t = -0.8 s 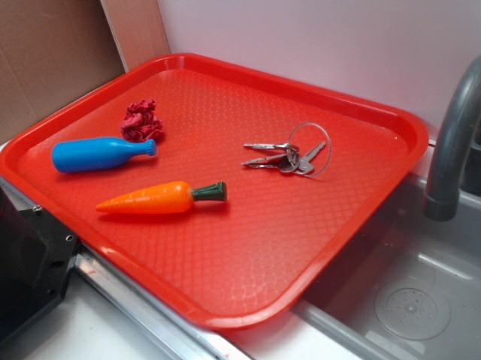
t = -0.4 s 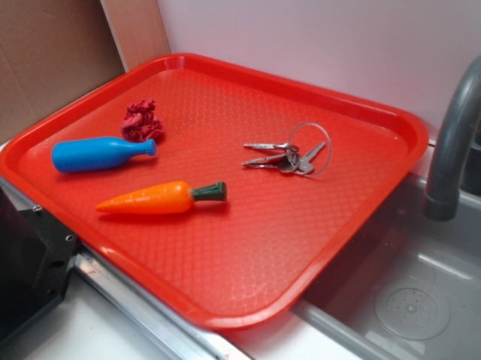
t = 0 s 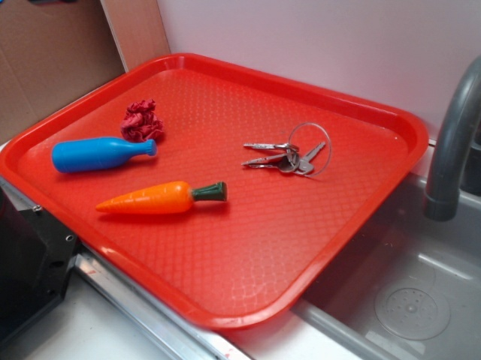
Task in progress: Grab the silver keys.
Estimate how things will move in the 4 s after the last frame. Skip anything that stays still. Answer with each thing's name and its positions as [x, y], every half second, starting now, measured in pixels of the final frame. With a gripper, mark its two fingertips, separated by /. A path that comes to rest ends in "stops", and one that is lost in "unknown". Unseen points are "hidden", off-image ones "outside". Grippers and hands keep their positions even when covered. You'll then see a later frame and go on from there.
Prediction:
silver keys on a ring: [290, 154] [290, 154] [290, 154] [290, 154] [290, 154] [290, 154] [290, 155] [287, 144] [200, 83]
robot's right gripper: outside/[59, 1] [83, 47]/[161, 24] [181, 81]/[245, 46] [256, 108]/[305, 73] [293, 147]/[341, 120] [307, 171]/[346, 153] [313, 171]/[329, 165] [281, 121]/[299, 118] [198, 56]/[216, 54]

